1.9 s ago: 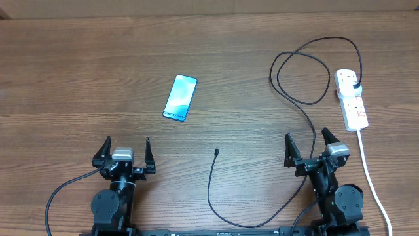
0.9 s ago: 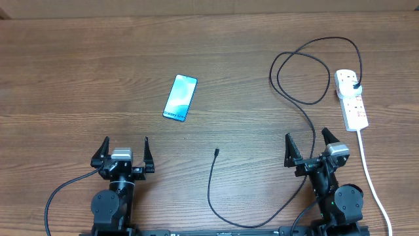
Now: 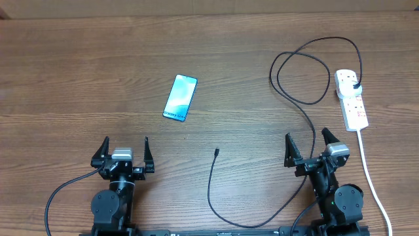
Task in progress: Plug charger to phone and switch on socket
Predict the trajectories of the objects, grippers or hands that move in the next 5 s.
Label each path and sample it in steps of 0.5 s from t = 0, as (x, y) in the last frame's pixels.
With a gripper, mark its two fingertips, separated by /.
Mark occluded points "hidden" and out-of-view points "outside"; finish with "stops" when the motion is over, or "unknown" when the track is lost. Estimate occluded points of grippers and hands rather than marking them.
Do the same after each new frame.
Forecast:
robot's left gripper: (109, 138)/(145, 139) (109, 138)/(145, 139) (109, 138)/(145, 139) (112, 136)/(148, 139) (124, 132)/(160, 141) (120, 85)/(161, 104) (137, 41)/(172, 51) (155, 57)/(182, 54) (165, 76)/(185, 70) (164, 85)/(189, 79) (165, 83)/(192, 79)

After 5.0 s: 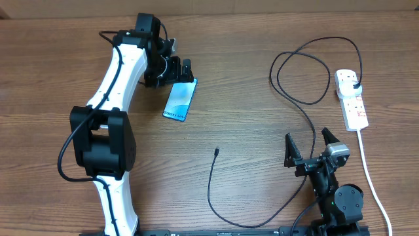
blue-screen smartphone: (180, 98) (180, 98) (180, 98) (180, 98) (180, 98) (180, 98) (180, 98) (180, 98) (180, 98) (179, 103) (177, 112)
robot's left gripper: (165, 83)/(192, 79) (165, 83)/(192, 80) (165, 85)/(192, 81) (161, 85)/(189, 82) (163, 79)/(192, 82) (166, 82)/(193, 89) (166, 88)/(192, 96) (169, 88)/(195, 95) (170, 90)/(195, 98) (171, 94)/(191, 100) (169, 104)/(188, 111)

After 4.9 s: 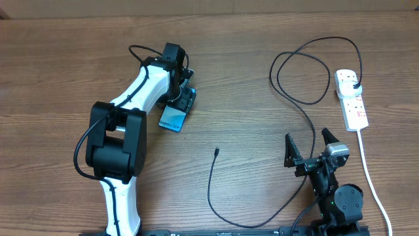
blue-screen smartphone: (177, 109) (177, 121) (185, 121) (185, 121) (185, 121) (185, 122) (183, 119) stops
robot's left gripper: (169, 103)/(189, 109) (171, 113)/(190, 120) (175, 110)/(200, 117) (179, 100)/(204, 108) (178, 108)/(202, 118) (173, 107)/(200, 114) (169, 108)/(197, 109) (171, 105)/(199, 105) (171, 109)/(198, 114) (171, 108)/(198, 115) (170, 111)/(197, 118)

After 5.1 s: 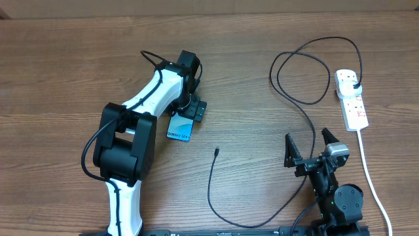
blue-screen smartphone: (183, 119) (183, 119) (183, 119) (183, 119) (183, 119) (183, 119) (182, 119) (184, 119) (196, 119) (207, 120) (209, 119)
robot's left gripper: (170, 111)/(197, 118) (171, 108)/(198, 116) (171, 108)/(198, 115) (171, 108)/(198, 115) (171, 107)/(198, 115) (172, 107)/(197, 114) (175, 107)/(195, 112) (177, 108)/(197, 113) (192, 112)/(209, 112) (203, 111)/(216, 111) (203, 111)/(217, 110)
robot's right gripper: (289, 135)/(323, 130) (289, 135)/(323, 130) (289, 135)/(323, 130) (285, 137)/(318, 129) (280, 143)/(308, 133) (281, 125)/(311, 123) (250, 117)/(271, 115) (227, 133)/(245, 136) (210, 133)/(230, 136) (200, 129)/(221, 129) (203, 124)/(215, 124)

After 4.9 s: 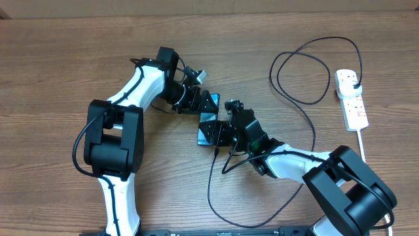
blue-screen smartphone: (209, 119) (209, 119) (209, 114) (209, 110) (208, 109) (208, 108) (209, 108) (202, 109) (194, 111) (191, 112) (189, 113)
robot's left gripper: (203, 111)/(217, 110) (203, 111)/(217, 110) (203, 110)/(219, 109) (213, 106)/(219, 104) (214, 101)/(215, 99) (214, 99)/(215, 99) (216, 100)/(216, 100) (209, 101)/(209, 101) (195, 105)/(195, 105) (193, 104)/(193, 104) (189, 104)/(189, 104)
robot's right gripper: (202, 125)/(216, 125) (205, 125)/(212, 125) (208, 124)/(208, 124) (214, 114)/(214, 114) (211, 114)/(211, 114) (209, 116)/(209, 116) (210, 114)/(214, 116) (220, 126)/(236, 136) (222, 121)/(240, 131) stops

